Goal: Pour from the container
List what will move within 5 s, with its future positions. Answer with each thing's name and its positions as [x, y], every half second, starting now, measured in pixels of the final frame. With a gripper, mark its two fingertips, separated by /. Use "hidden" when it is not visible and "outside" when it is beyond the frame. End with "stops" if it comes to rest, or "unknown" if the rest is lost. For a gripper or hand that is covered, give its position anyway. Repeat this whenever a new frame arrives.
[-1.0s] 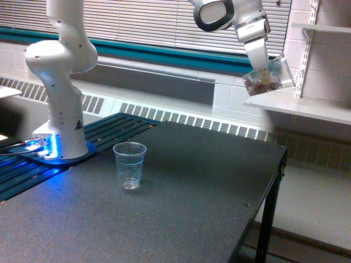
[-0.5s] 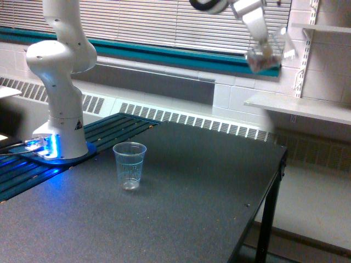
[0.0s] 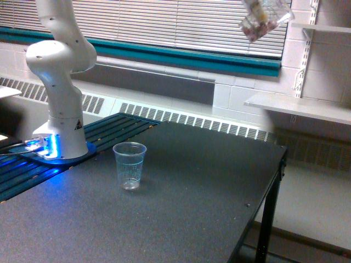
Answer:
clear beaker: [265, 19] [248, 54] [229, 69] [206, 84] [187, 92] [169, 96] [157, 101] [148, 104] [139, 107] [132, 111] [126, 115]
red and white candies: [258, 30] [241, 66] [222, 82] [199, 97] [179, 104] [161, 107] [149, 112] [139, 114] [129, 116] [121, 120] [117, 122]
gripper: [265, 24]/[265, 24] [248, 59]/[248, 59] [231, 75]/[232, 75] [205, 93]/[205, 93] [186, 99]/[187, 99] [169, 102]/[170, 102] [157, 106]/[158, 107] [148, 109]/[149, 109] [140, 110]/[141, 110] [130, 116]/[131, 116] [127, 121]/[128, 121]

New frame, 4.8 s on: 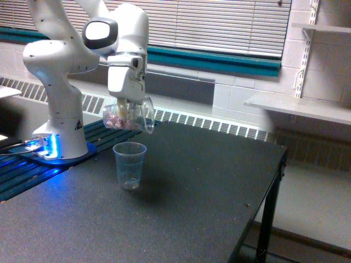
clear beaker: [128, 115] [124, 115] [119, 115] [119, 115] [120, 115] [121, 116] [117, 116] [114, 117] [113, 118] [112, 118] [109, 119]
red and white candies: [118, 123] [114, 122] [109, 121] [109, 121] [110, 121] [111, 121] [109, 121] [106, 121] [108, 124] [109, 127] [117, 132]
gripper: [128, 119]/[129, 120] [124, 123]/[125, 123] [119, 119]/[120, 119] [114, 120]/[115, 120] [114, 122]/[116, 122] [120, 120]/[121, 120] [118, 118]/[119, 118] [113, 119]/[114, 119] [111, 121]/[113, 121] [111, 122]/[112, 122] [109, 122]/[110, 122]

